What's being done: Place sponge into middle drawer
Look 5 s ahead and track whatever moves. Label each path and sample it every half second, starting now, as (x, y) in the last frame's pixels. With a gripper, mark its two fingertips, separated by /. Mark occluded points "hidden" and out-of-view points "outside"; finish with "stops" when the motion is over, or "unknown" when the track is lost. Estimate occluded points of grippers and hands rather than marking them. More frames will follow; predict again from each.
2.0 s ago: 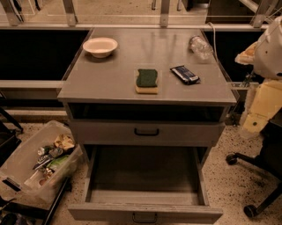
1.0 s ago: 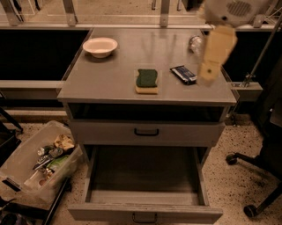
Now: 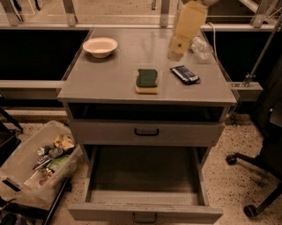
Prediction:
robot gripper: (174, 59)/(172, 50) (174, 54)/(173, 46) (175, 48)/(174, 42) (177, 47)/(176, 41) (178, 52)/(177, 45) (176, 56)/(176, 49) (175, 60)/(175, 54) (169, 67)/(170, 60) (164, 74)/(165, 66) (161, 79)/(162, 71) (158, 84)/(159, 76)

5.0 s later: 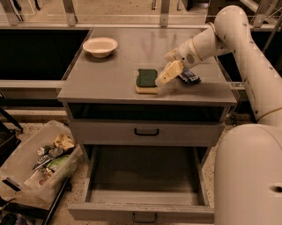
green and yellow sponge: (147, 81) (147, 81) (146, 81) (146, 79) (146, 77) (145, 74) (145, 74) (147, 73) (158, 58) (160, 38) (138, 22)
robot gripper: (158, 84)/(159, 76) (153, 91)/(154, 81) (150, 93)/(151, 82) (150, 91)/(150, 80) (149, 87)/(150, 76) (149, 84)/(149, 73) (149, 83)/(149, 72) (151, 83)/(151, 71) (159, 70)/(162, 56) (158, 54)/(165, 35) (132, 43)/(145, 18)

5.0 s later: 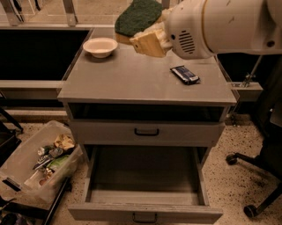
green and yellow sponge: (138, 22) (139, 22) hidden hidden hidden (252, 14) (245, 51) (237, 76) (229, 102) (222, 124) (216, 138)
robot gripper: (132, 43)/(145, 18) (133, 43)/(145, 19) outside outside outside (257, 32)/(266, 11) (244, 76)/(256, 46) (236, 101)/(248, 72) (226, 126)/(240, 100) (217, 146)/(233, 124) (211, 158)/(227, 138)

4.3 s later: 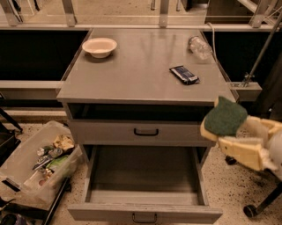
green and yellow sponge: (224, 119) (218, 133) (213, 147) (207, 162) (195, 171) (185, 174) (184, 175) (178, 178) (171, 185) (167, 190) (167, 190)
robot gripper: (219, 142)/(235, 120) (213, 154)/(229, 133) (206, 166)/(223, 147) (200, 177)/(216, 163) (190, 183)/(203, 172) (181, 185)/(192, 175) (180, 184)/(189, 175) (176, 185)/(181, 177) (170, 191)/(173, 183) (168, 196)/(170, 188) (168, 196)/(170, 188)

